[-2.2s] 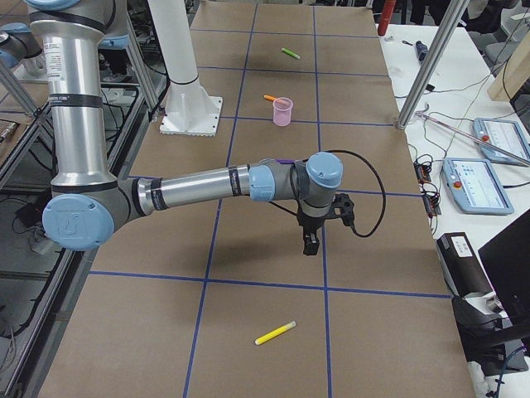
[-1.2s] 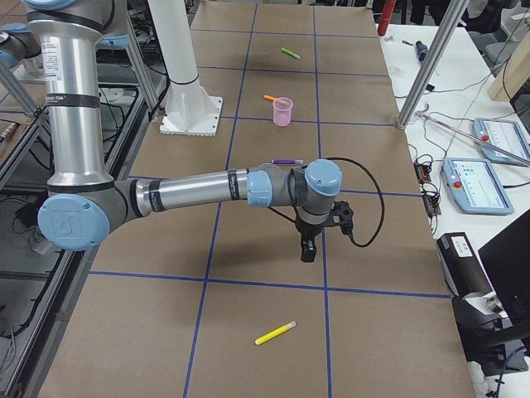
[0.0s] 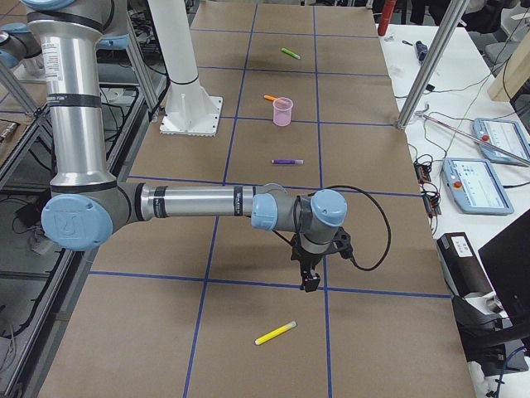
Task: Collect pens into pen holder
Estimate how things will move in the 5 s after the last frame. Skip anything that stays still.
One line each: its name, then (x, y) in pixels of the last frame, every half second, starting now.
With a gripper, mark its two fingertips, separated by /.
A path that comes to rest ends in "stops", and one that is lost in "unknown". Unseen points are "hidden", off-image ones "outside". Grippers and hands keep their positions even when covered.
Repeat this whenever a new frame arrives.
yellow pen: (275, 333) (275, 333) (275, 333) (275, 333) (275, 333) (275, 333) (275, 333) (277, 330) (296, 278) (318, 220) (334, 166)
robot's right gripper: (294, 261)/(303, 288) (287, 297)/(297, 325) (279, 314)/(289, 343) (280, 317)/(289, 344) (278, 314)/(288, 339) (277, 317)/(285, 339) (276, 322)/(282, 339) (279, 327)/(281, 332) (309, 290)/(310, 295) (335, 230)/(336, 234) (337, 157)/(338, 161)

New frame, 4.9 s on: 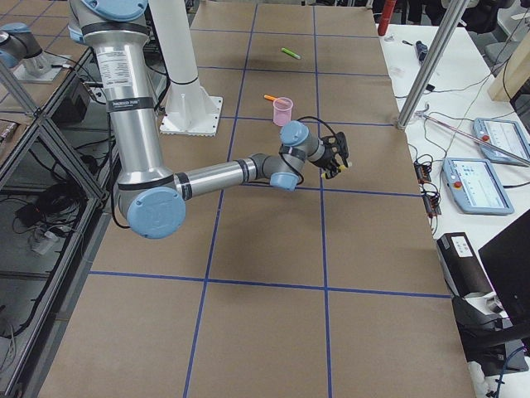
yellow pen: (336, 170) (320, 141) (304, 112) (291, 94) (287, 103) (282, 112) hidden hidden hidden hidden hidden
robot's left gripper: (305, 0)/(303, 7) (306, 1)/(303, 8) (306, 1)/(304, 8) (307, 1)/(304, 8) (307, 2)/(304, 9) (310, 14)/(307, 21) (302, 38)/(296, 44) (301, 42)/(293, 48) (301, 47)/(293, 51) (299, 50)/(291, 54) (298, 51)/(291, 55)
robot's right gripper: (338, 167)/(339, 171) (323, 111)/(323, 115) (303, 91)/(303, 95) (294, 91)/(294, 94) (291, 91)/(291, 97) (291, 81)/(291, 99) (304, 110)/(304, 129) (306, 130)/(307, 149) (304, 136)/(306, 155) stops

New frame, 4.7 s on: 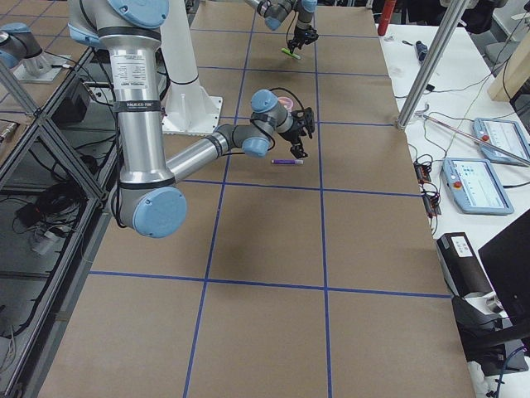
green pen: (291, 53) (291, 53) (291, 53) (291, 53) (291, 53) (291, 56) (293, 65) (295, 74) (292, 84) (290, 93) (287, 102)
robot's left gripper: (298, 50)/(290, 54) (297, 51)/(291, 55) (297, 52)/(290, 56) (296, 53)/(290, 56) (293, 55)/(291, 56) (293, 56)/(291, 57) (301, 59)/(298, 60) (297, 75)/(295, 77) (296, 88)/(294, 90) (294, 97)/(292, 98) (293, 98)/(290, 100)

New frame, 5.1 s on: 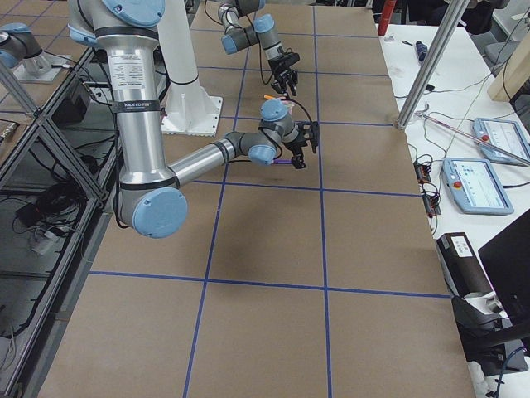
robot's left gripper: (293, 98)/(289, 100) (297, 89)/(285, 98) (303, 83)/(293, 93) (303, 82)/(293, 93) (302, 82)/(293, 93) stops
robot's right gripper: (305, 147)/(304, 167) (301, 151)/(300, 171) (299, 143)/(298, 160) (296, 140)/(297, 155) (288, 146)/(288, 158) (284, 146)/(288, 161) (286, 149)/(289, 164) (287, 155)/(289, 166) (288, 154)/(290, 164) (289, 157)/(290, 166) (292, 158)/(291, 166)

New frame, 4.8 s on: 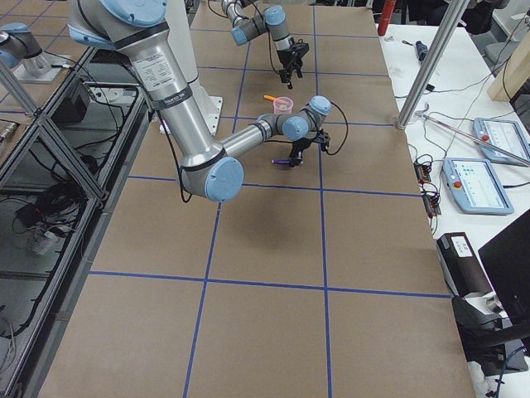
purple pen: (287, 162) (288, 157) (289, 152) (290, 133) (291, 106) (290, 94) (285, 96) (286, 98) hidden hidden hidden
robot's left gripper: (300, 79)/(290, 89) (300, 79)/(290, 89) (300, 79)/(290, 89) (298, 73)/(288, 83) (297, 59)/(287, 69) (299, 56)/(289, 66) (299, 56)/(289, 66) (299, 56)/(289, 66) (298, 62)/(289, 72) (290, 78)/(281, 87) (284, 91)/(276, 99)
robot's right gripper: (291, 158)/(291, 166) (292, 161)/(292, 164) (293, 157)/(293, 160) (294, 131)/(294, 133) (296, 102)/(295, 105) (294, 91)/(293, 94) (288, 95)/(288, 97) (290, 97)/(289, 100) (294, 90)/(293, 99) (298, 99)/(297, 117) (299, 122)/(300, 139)

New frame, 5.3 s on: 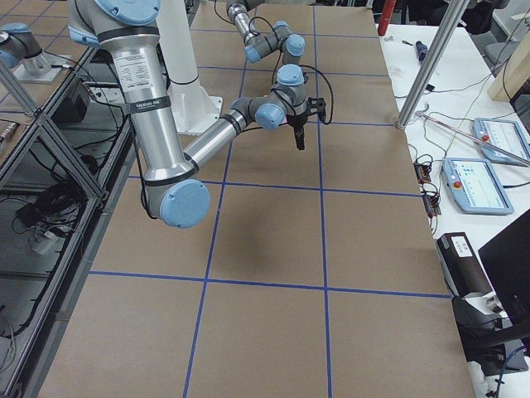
robot's left gripper: (282, 94)/(275, 102) (280, 97)/(274, 104) (277, 101)/(275, 103) (287, 96)/(285, 98) (309, 85)/(307, 87) (302, 87)/(300, 89) (287, 92)/(285, 94) (288, 95)/(286, 97) (291, 95)/(287, 98) (301, 78)/(291, 88) (314, 46)/(306, 55)
robot's right gripper: (300, 131)/(301, 148) (300, 134)/(302, 152) (300, 135)/(302, 152) (302, 134)/(304, 151) (306, 133)/(307, 150) (309, 134)/(310, 151) (309, 134)/(311, 152) (309, 134)/(311, 151) (309, 134)/(311, 151) (312, 137)/(313, 154) (321, 166)/(326, 185)

